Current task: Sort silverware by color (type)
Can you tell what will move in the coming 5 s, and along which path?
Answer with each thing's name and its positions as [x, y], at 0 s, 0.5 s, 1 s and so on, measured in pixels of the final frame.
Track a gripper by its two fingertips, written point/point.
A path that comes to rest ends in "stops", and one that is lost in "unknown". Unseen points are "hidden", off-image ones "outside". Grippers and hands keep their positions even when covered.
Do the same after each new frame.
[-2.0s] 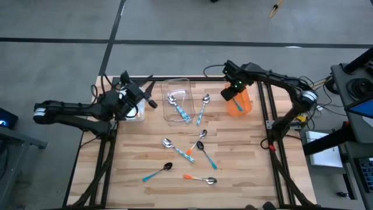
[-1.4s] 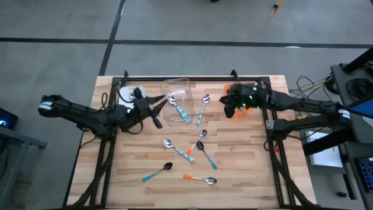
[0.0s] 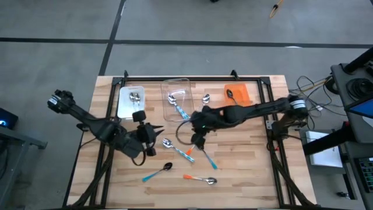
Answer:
robot's left gripper: [163, 127]/[164, 129] [158, 129]/[159, 131] [152, 124]/[153, 126] [149, 121]/[150, 123] stops
robot's right gripper: [192, 129]/[193, 128] [185, 142]/[186, 141] [180, 148]/[181, 146] [180, 148]/[181, 146] [179, 149]/[181, 145] [178, 149]/[181, 143] [178, 150]/[181, 143] [178, 150]/[180, 143] [176, 150]/[178, 143] [175, 154]/[176, 147] [173, 155]/[175, 147]

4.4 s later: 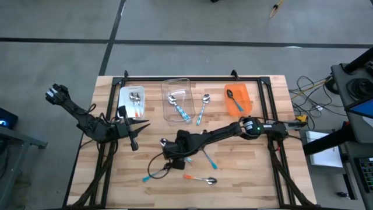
silver spoon with blue patterned handle: [175, 151] [174, 152] [173, 153] [175, 150] [177, 139] [177, 118] [175, 97] [176, 93] [179, 97] [177, 99] [177, 101]
robot's left gripper: [149, 121]/[150, 123] [149, 121]/[150, 123] [149, 121]/[150, 123] [149, 121]/[150, 123] [149, 121]/[150, 123] [152, 126]/[153, 129] [164, 127]/[164, 129] [158, 115]/[159, 117] [156, 105]/[157, 107] stops
robot's right gripper: [176, 153]/[177, 146] [174, 155]/[175, 147] [174, 153]/[174, 150] [174, 151]/[174, 150] [178, 140]/[178, 140] [176, 118]/[176, 118] [174, 95]/[174, 95] [175, 92]/[176, 91] [178, 96]/[179, 96] [175, 97]/[176, 97] [175, 99]/[176, 99]

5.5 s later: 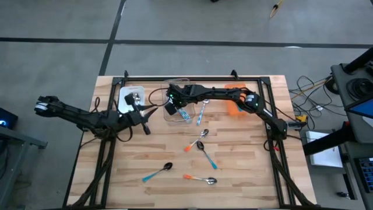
robot's left gripper: [157, 105]/[158, 107] [157, 105]/[158, 107] [157, 105]/[158, 107] [157, 105]/[158, 107] [157, 105]/[158, 107] [157, 105]/[158, 107] [157, 105]/[158, 107] [157, 105]/[158, 107] [157, 105]/[158, 107] [162, 116]/[162, 118] [167, 137]/[168, 139]
robot's right gripper: [176, 103]/[176, 103] [177, 104]/[177, 104] [177, 104]/[177, 104] [177, 106]/[177, 105] [179, 107]/[180, 106] [179, 107]/[180, 106] [175, 103]/[176, 102] [188, 104]/[188, 103] [197, 118]/[197, 117] [205, 119]/[205, 118] [207, 123]/[207, 122]

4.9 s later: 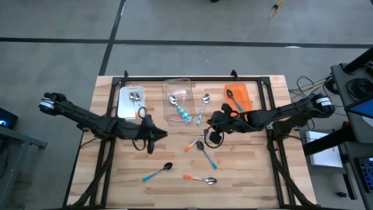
black spoon with teal handle: [159, 172] [159, 172] [159, 172] [159, 172] [159, 172] [159, 172] [163, 158] [167, 144] [172, 132] [175, 126] [175, 125]
robot's left gripper: [167, 133]/[168, 135] [160, 152]/[161, 154] [160, 167]/[160, 169] [159, 169]/[159, 172] [159, 169]/[161, 175] [160, 171]/[160, 172] [162, 166]/[162, 166] [170, 135]/[170, 135] [174, 121]/[174, 121] [177, 122]/[177, 122] [177, 121]/[177, 121]
robot's right gripper: [207, 122]/[207, 122] [206, 128]/[207, 127] [205, 136]/[205, 135] [205, 136]/[205, 135] [205, 136]/[205, 135] [205, 136]/[205, 135] [205, 137]/[205, 136] [202, 133]/[202, 132] [203, 125]/[203, 124] [201, 124]/[201, 122] [188, 124]/[191, 115]

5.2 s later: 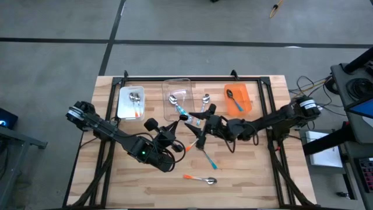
black spoon with teal handle: [175, 125] [176, 124] [176, 124] [185, 125] [200, 130] [202, 134] [199, 135] [198, 135] [198, 135] [193, 130] [186, 122]
robot's left gripper: [177, 121]/[177, 121] [177, 119]/[177, 119] [177, 119]/[177, 119] [179, 122]/[181, 125] [185, 132]/[186, 137] [188, 132]/[190, 136] [193, 132]/[195, 138] [201, 135]/[202, 141] [201, 135]/[201, 135] [198, 126]/[198, 126] [188, 114]/[188, 114]
robot's right gripper: [185, 122]/[189, 113] [178, 120]/[182, 111] [180, 114]/[180, 113] [185, 114]/[185, 114] [198, 125]/[198, 125] [198, 131]/[198, 130] [195, 130]/[195, 130] [194, 130]/[194, 129] [194, 130]/[194, 129] [194, 125]/[196, 118] [194, 117]/[197, 109]

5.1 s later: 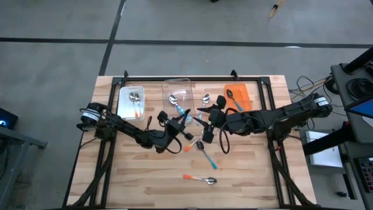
black spoon with teal handle: [184, 120] [185, 121] [186, 121] [186, 121] [193, 114] [199, 108] [207, 101] [223, 95] [239, 95] [241, 96] [241, 97]
robot's left gripper: [188, 113]/[188, 113] [190, 113]/[190, 113] [191, 113]/[191, 113] [191, 113]/[191, 113] [190, 113]/[192, 115] [189, 114]/[194, 119] [195, 120]/[197, 126] [184, 123]/[184, 126] [172, 113]/[173, 116] stops
robot's right gripper: [194, 117]/[197, 110] [191, 119]/[194, 112] [185, 115]/[189, 110] [186, 113]/[186, 113] [186, 113]/[186, 113] [193, 105]/[193, 105] [207, 95]/[207, 94] [219, 92]/[220, 92] [235, 94]/[235, 94] stops

